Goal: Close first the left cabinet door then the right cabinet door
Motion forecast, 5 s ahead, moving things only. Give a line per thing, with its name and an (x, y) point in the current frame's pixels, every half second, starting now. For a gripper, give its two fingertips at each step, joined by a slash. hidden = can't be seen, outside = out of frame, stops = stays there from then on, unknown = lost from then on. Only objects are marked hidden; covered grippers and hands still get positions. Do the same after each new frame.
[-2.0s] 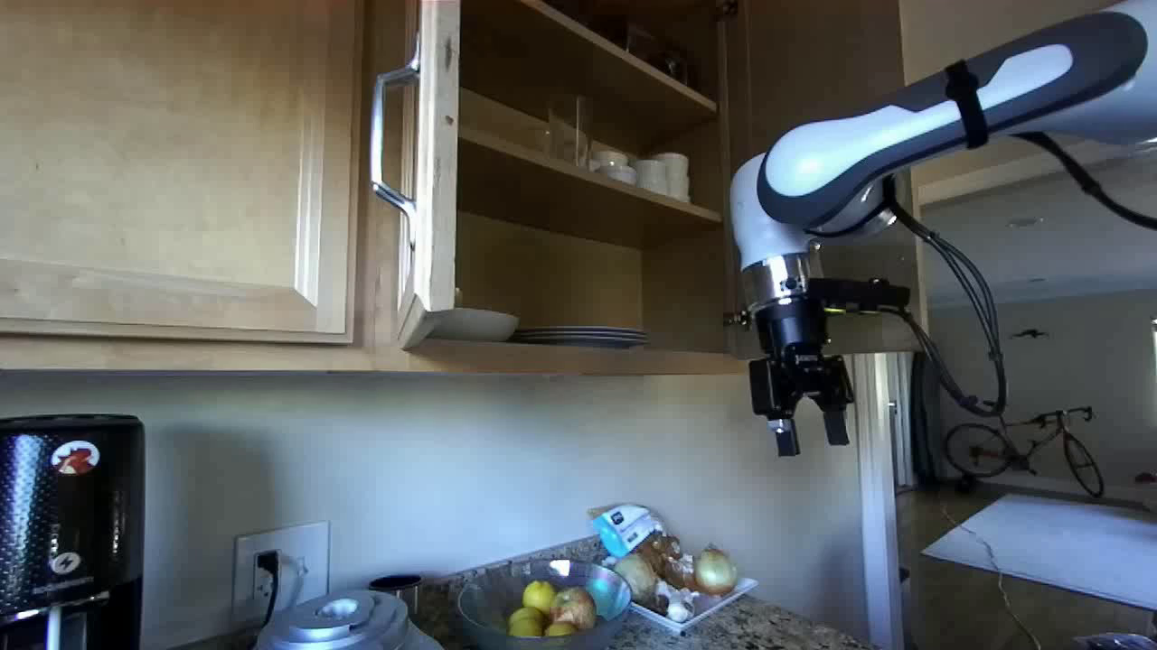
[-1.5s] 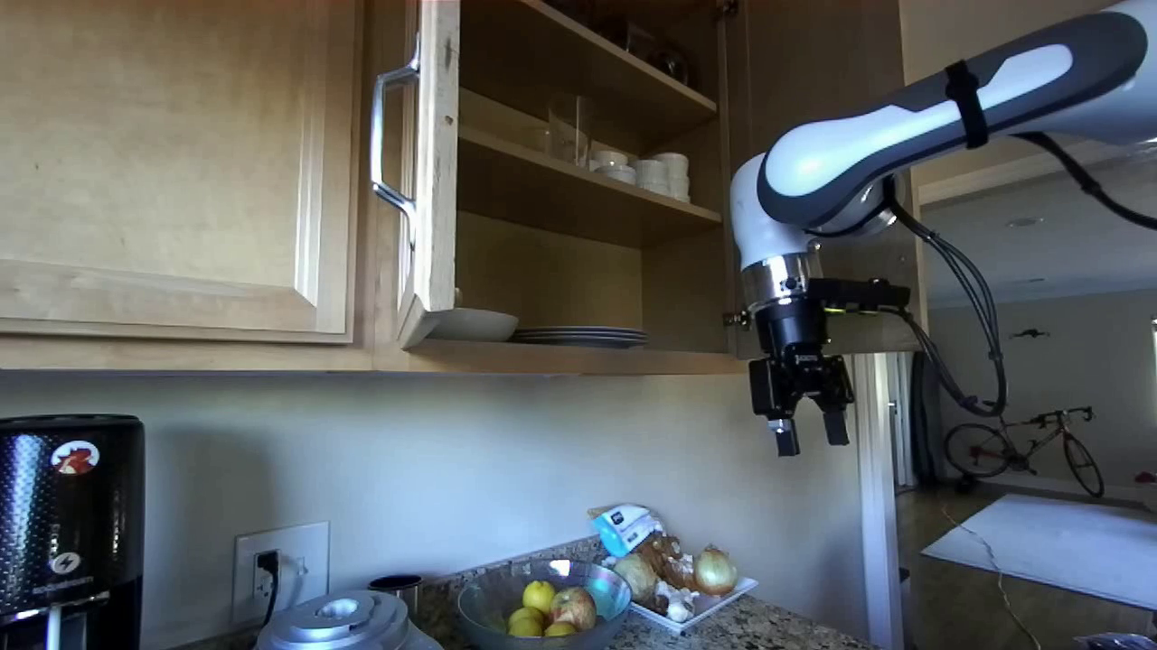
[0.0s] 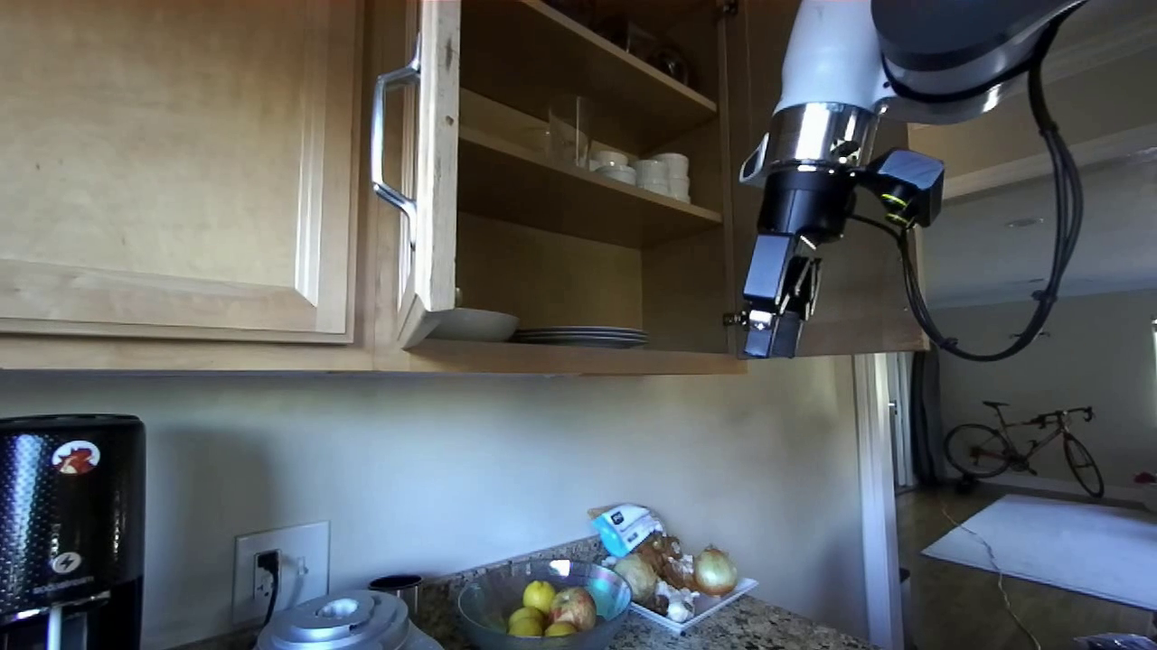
gripper: (780, 355)/(756, 356) (769, 350)/(744, 350) (696, 330)/(669, 319) (643, 351)/(616, 342) (640, 350)/(614, 341) (622, 346)/(598, 335) (616, 288)/(550, 251) (596, 232)/(485, 183) (587, 231)/(476, 195) (550, 207)/(432, 157) (525, 206)/(415, 169)

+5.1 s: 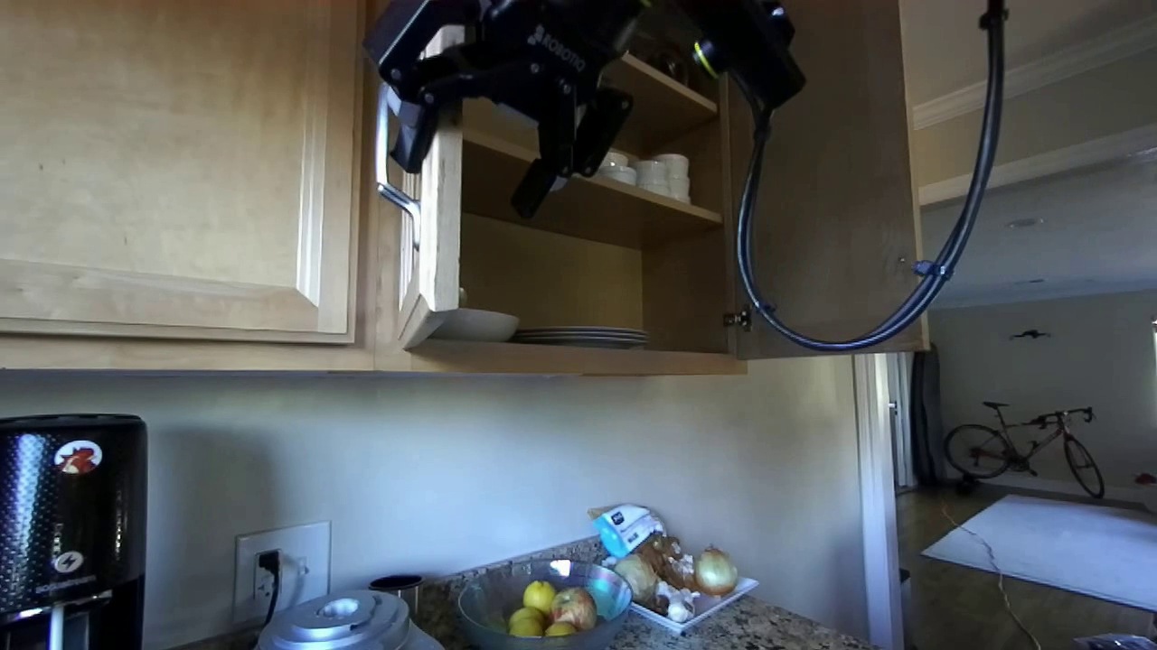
wooden cabinet door with silver handle: (430, 166) (447, 166) (515, 166) (546, 168) stops
gripper: (513, 206)/(401, 169) (539, 203)/(432, 170) (663, 203)/(578, 188) (748, 226)/(672, 222) (789, 259)/(716, 263) (831, 294)/(758, 304) (831, 373)/(761, 381) (777, 397)/(719, 404) (674, 363)/(641, 363) (612, 337)/(609, 337) (622, 309)/(619, 310)

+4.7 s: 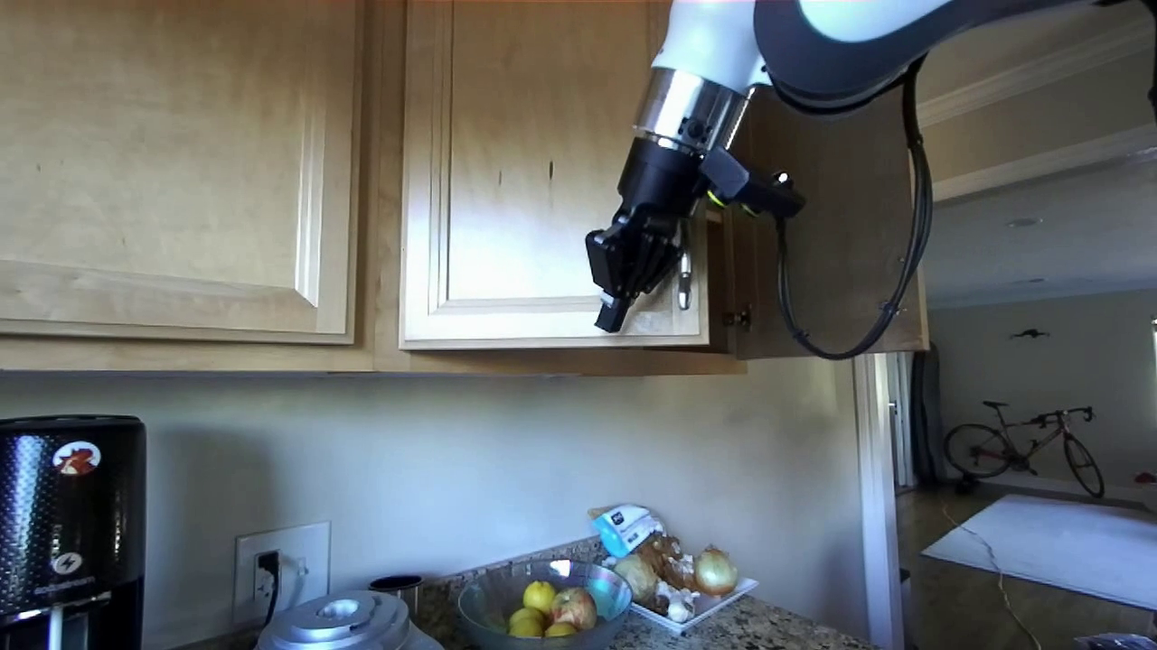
wooden cabinet door with silver handle: (555, 172) (547, 173) (532, 174) (521, 175) stops
gripper: (607, 326)/(605, 326) (630, 303)/(627, 304) (603, 302)/(600, 302) (575, 306)/(571, 307) (567, 310)/(541, 304) (648, 370)/(603, 364) (659, 393)/(612, 389) (688, 386)/(645, 382) (806, 347)/(770, 346) (878, 322)/(842, 323) (892, 324)/(858, 323)

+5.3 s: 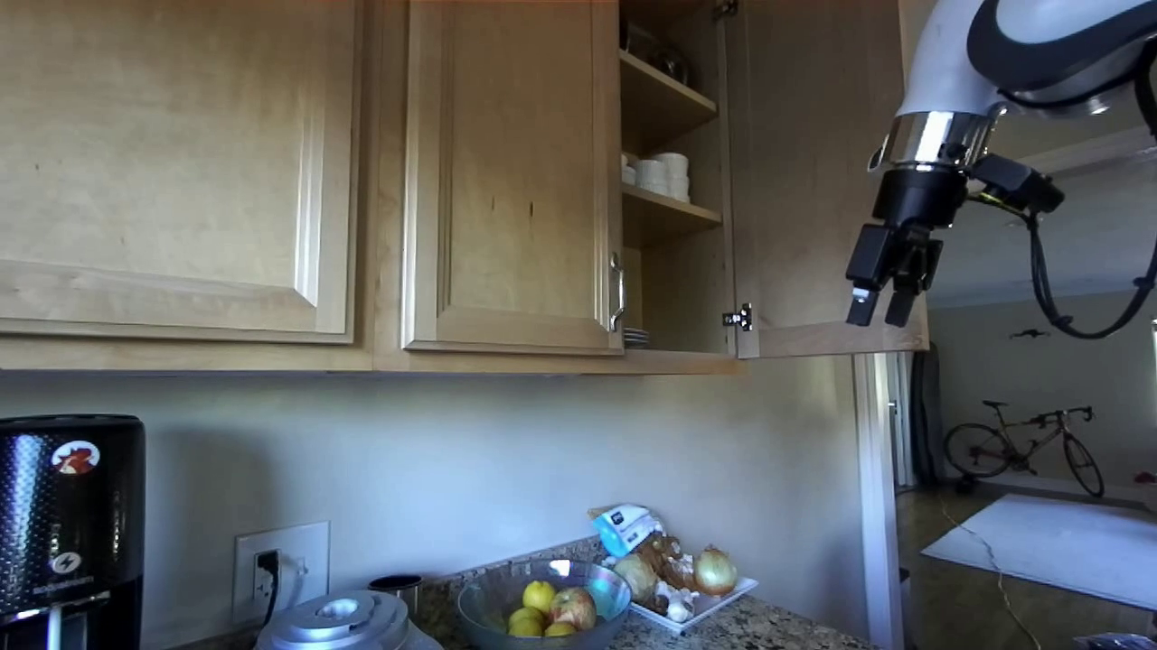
wooden cabinet door with silver handle: (830, 177) (830, 177) (830, 177) (830, 177) (830, 177) (827, 177) (801, 177) (745, 178) (717, 179) stops
gripper: (892, 324)/(859, 324) (929, 319)/(900, 332) (968, 291)/(935, 306) (1000, 284)/(960, 296) (959, 286)/(922, 297) (926, 288)/(895, 297) (881, 280)/(858, 281) (781, 283)/(769, 281) (817, 290)/(812, 286) (893, 287)/(884, 279) (811, 319)/(801, 316)

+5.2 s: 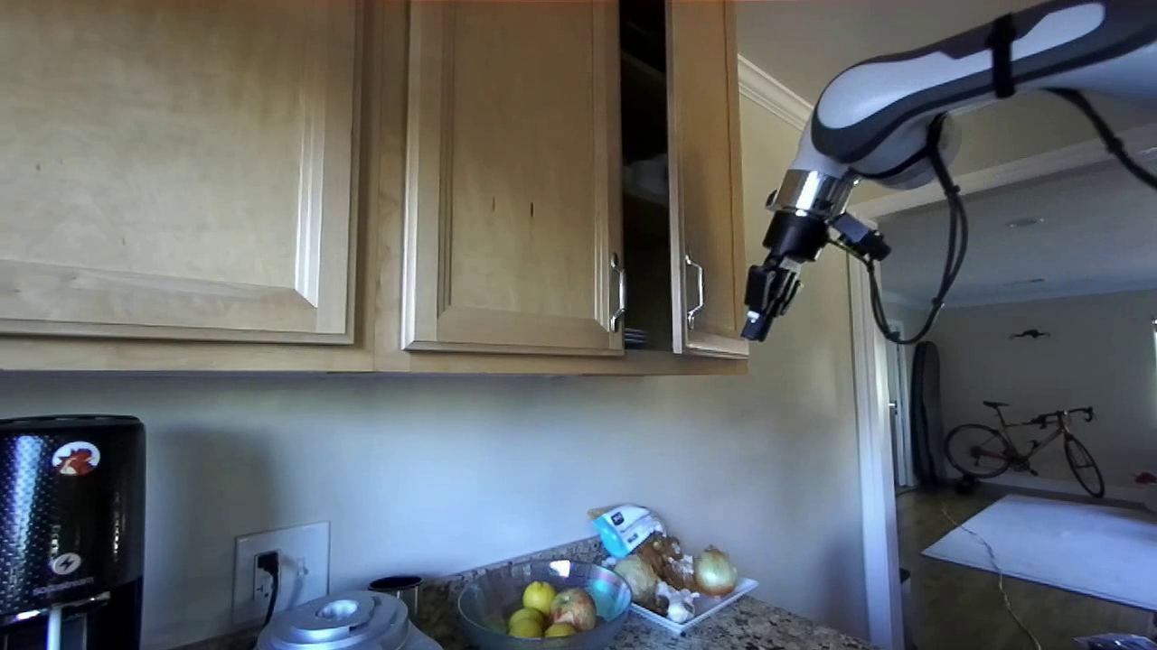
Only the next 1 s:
wooden cabinet door with silver handle: (707, 179) (699, 179) (683, 179)
gripper: (758, 338)/(751, 337) (692, 344)/(690, 344) (663, 344)/(662, 344)

